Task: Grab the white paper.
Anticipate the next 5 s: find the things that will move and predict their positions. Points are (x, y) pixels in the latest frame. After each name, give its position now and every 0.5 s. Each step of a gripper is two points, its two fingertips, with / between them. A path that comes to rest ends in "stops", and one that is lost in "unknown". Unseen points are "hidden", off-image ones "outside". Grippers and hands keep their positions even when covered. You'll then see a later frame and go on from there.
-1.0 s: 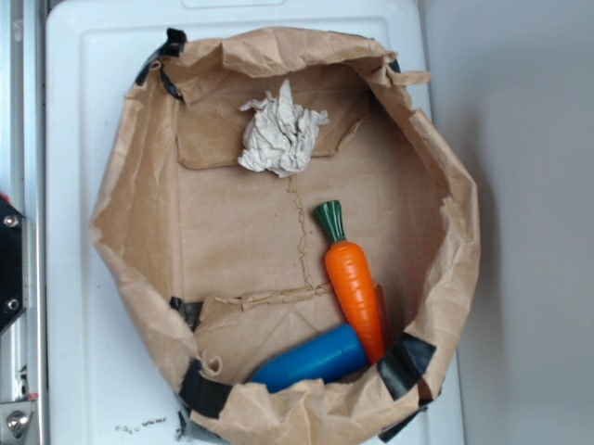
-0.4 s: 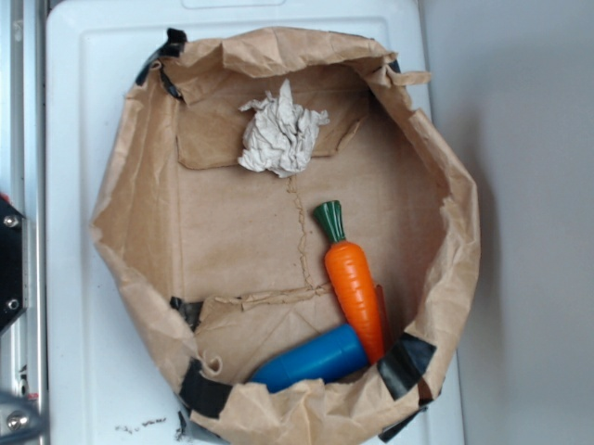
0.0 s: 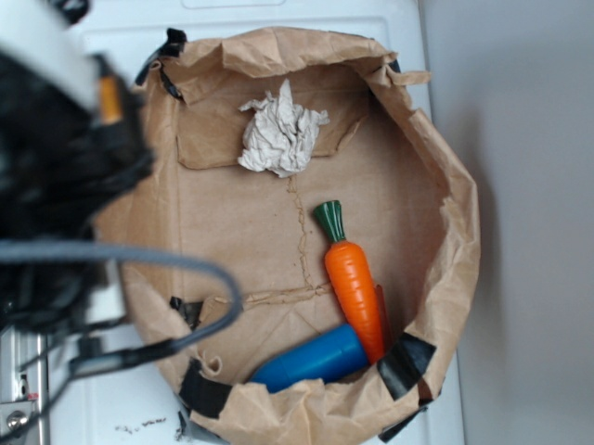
crumpled white paper: (281, 133) (281, 133) (281, 133) (281, 133) (281, 133) (281, 133) (279, 133) (286, 138) (302, 145) (305, 149) (298, 153)
black robot gripper: (79, 181)/(93, 273) (201, 129)/(223, 220) (264, 98)/(296, 185) (247, 104)/(293, 182) (277, 140)/(330, 195) (274, 125)/(331, 176) (255, 125)/(312, 173) (256, 128)/(309, 168) (282, 137)/(327, 168) (284, 133)/(326, 174) (280, 132)/(318, 179)

